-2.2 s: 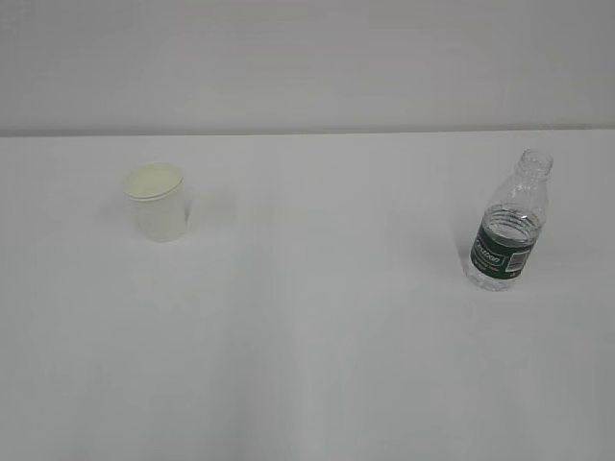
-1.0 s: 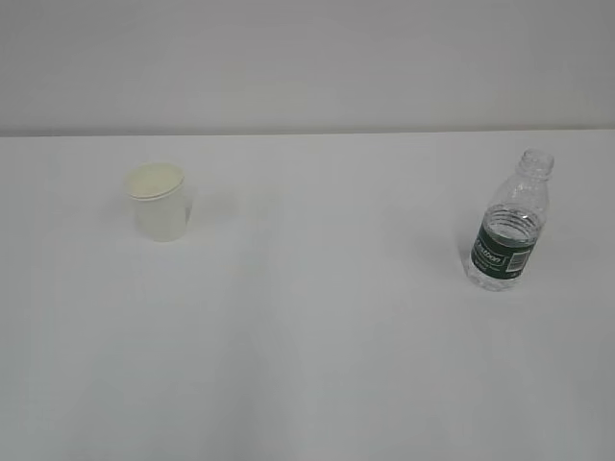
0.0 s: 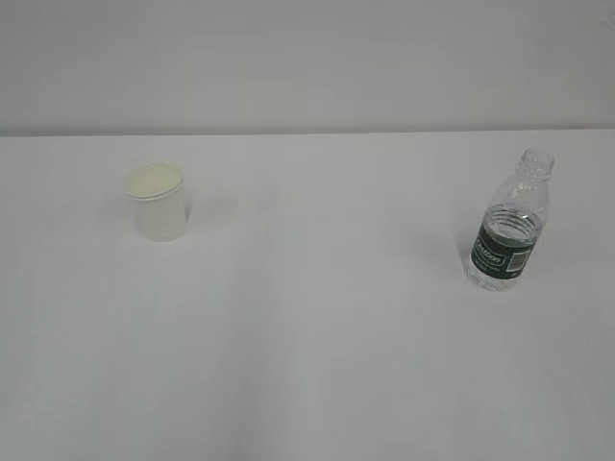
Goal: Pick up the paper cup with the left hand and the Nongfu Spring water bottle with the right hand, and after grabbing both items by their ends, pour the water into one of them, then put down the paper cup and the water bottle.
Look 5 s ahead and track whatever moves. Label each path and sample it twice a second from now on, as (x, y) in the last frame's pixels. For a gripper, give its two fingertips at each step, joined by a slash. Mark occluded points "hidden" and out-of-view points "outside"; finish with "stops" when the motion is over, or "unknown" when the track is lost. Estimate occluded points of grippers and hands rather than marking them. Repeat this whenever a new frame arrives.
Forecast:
robot's left gripper: outside outside outside outside outside outside outside outside outside outside/(28, 177) outside/(33, 219)
robot's right gripper: outside outside outside outside outside outside outside outside outside outside (579, 232)/outside

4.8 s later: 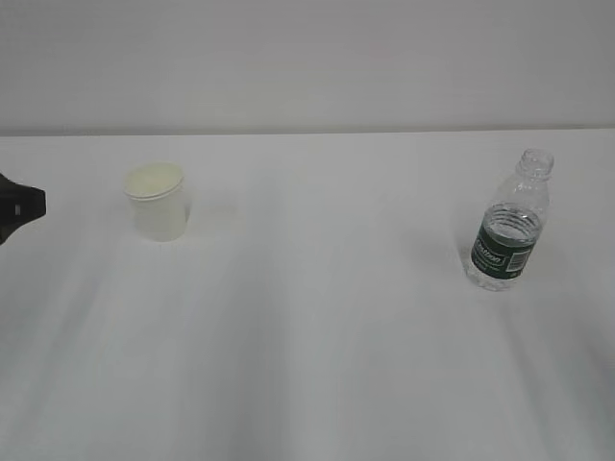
robot's left gripper: outside/(35, 195) outside/(44, 229) outside/(33, 240) outside/(39, 296) (1, 313)/(47, 318) (37, 320)/(80, 332) (44, 306)/(96, 318) (43, 316)/(97, 328) (67, 318)/(119, 329) (85, 297)/(136, 305) (94, 267)/(145, 272)
robot's right gripper: outside (574, 238)/outside (571, 255)/outside (561, 297)/outside (550, 314)/(608, 305) (532, 310)/(589, 299) (518, 324)/(574, 310) (506, 357)/(565, 343) (520, 349)/(583, 340) (519, 309)/(584, 302) (506, 313)/(569, 306)

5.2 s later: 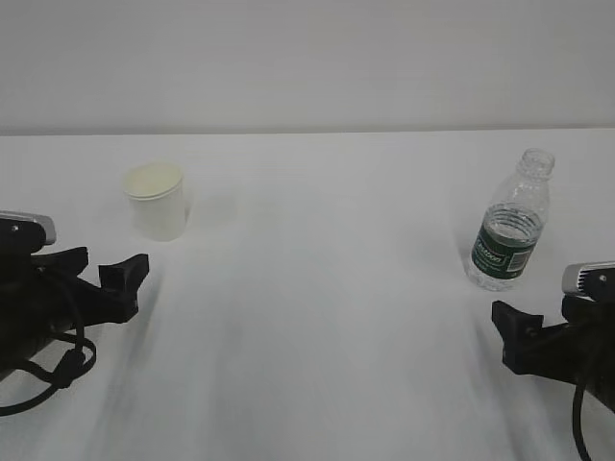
robot's left gripper: (94, 255)/(144, 260) (103, 229)/(153, 236) (104, 228)/(153, 235) (104, 228)/(153, 236) (104, 228)/(154, 237) (104, 228)/(154, 237) (103, 228)/(153, 238) (102, 228)/(152, 237) (101, 228)/(152, 238) (98, 228)/(149, 238) (96, 227)/(147, 237)
robot's right gripper: (495, 315)/(557, 309) (481, 299)/(540, 293) (477, 270)/(536, 264) (471, 276)/(528, 270) (469, 271)/(524, 266) (470, 250)/(525, 244) (468, 251)/(521, 246) (466, 249)/(518, 245) (465, 241)/(515, 237) (466, 238)/(514, 233) (468, 237)/(512, 233)

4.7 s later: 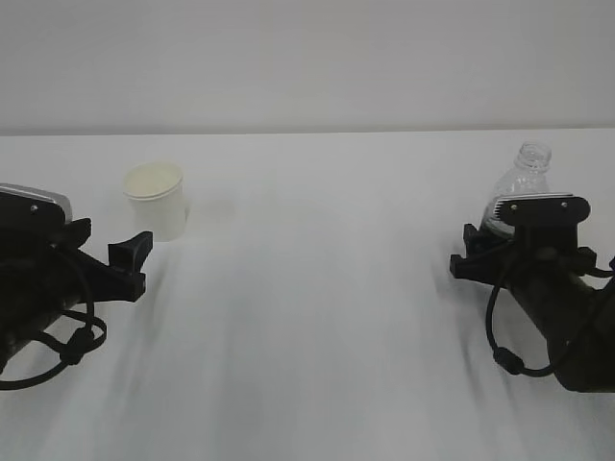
clear water bottle with green label: (511, 220) (510, 219) (510, 217) (512, 209) (514, 199) (516, 189) (517, 183) stops
robot's left gripper: (96, 227)/(147, 237) (96, 227)/(147, 237) (97, 228)/(146, 237) (93, 239)/(141, 247) (122, 242)/(166, 252) (124, 222)/(168, 226) (139, 222)/(181, 227) (145, 217)/(186, 222) (140, 207)/(181, 211) (149, 197)/(190, 201) (156, 199)/(190, 204)
robot's right gripper: (468, 238)/(512, 234) (470, 236)/(511, 233) (469, 236)/(509, 232) (471, 229)/(512, 224) (472, 209)/(514, 202) (472, 201)/(514, 193) (472, 201)/(514, 193) (471, 201)/(513, 193) stops

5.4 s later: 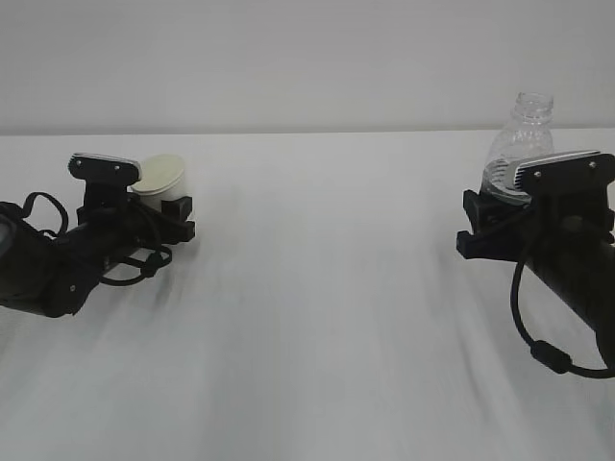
white paper cup: (161, 193) (158, 182) (180, 175) (220, 193) (266, 221) (307, 247) (327, 261) (328, 263) stops
clear water bottle with green label: (512, 184) (509, 185) (497, 188) (483, 184) (467, 190) (451, 198) (440, 198) (432, 178) (432, 182) stops
robot's left gripper: (158, 199)/(189, 203) (151, 183)/(183, 188) (185, 179)/(214, 189) (230, 196)/(252, 213) (281, 226)/(298, 251) (319, 248)/(336, 279) (333, 260)/(350, 293) (333, 261)/(350, 295) (334, 264)/(350, 298) stops
robot's right gripper: (467, 202)/(508, 193) (465, 202)/(507, 193) (450, 208)/(489, 196) (437, 208)/(475, 193) (419, 217)/(455, 199) (405, 230)/(438, 209) (399, 225)/(430, 199) (398, 209)/(425, 177) (401, 207)/(424, 169) (405, 211)/(423, 170) (406, 205)/(420, 162)

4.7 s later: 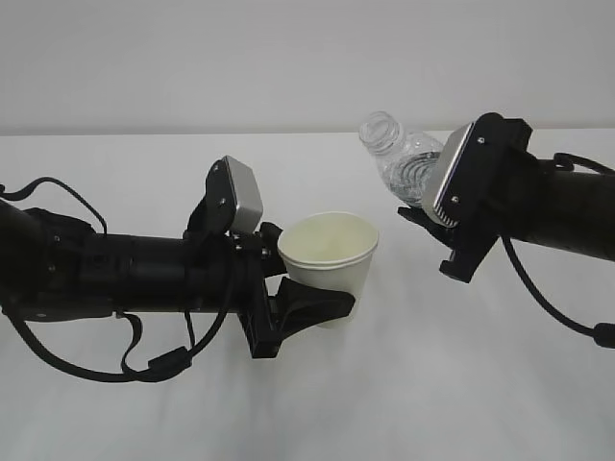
white paper cup: (329, 267) (329, 267) (329, 268) (330, 269) (334, 272) (338, 274) (341, 275) (341, 275) (340, 275) (339, 274) (339, 270)
clear water bottle with green label: (431, 188) (431, 186) (431, 185) (431, 182) (431, 175) (431, 168) (431, 163) (430, 161) (430, 159) stops
robot's left gripper: (334, 265)/(349, 300) (333, 265)/(349, 300) (333, 265)/(348, 301) (332, 265)/(346, 303) (335, 263)/(349, 302) (348, 267)/(362, 307) (346, 270)/(360, 311) (346, 271)/(360, 311) (346, 271)/(360, 310) (345, 269)/(360, 308) (345, 266)/(360, 304)
robot's right gripper: (405, 210)/(422, 168) (407, 206)/(419, 161) (409, 205)/(417, 159) (409, 199)/(414, 153) (407, 186)/(412, 139) (409, 177)/(413, 131) (407, 171)/(410, 125) (408, 169)/(409, 123) (406, 163)/(407, 117) (405, 159)/(405, 113) (405, 157)/(405, 111)

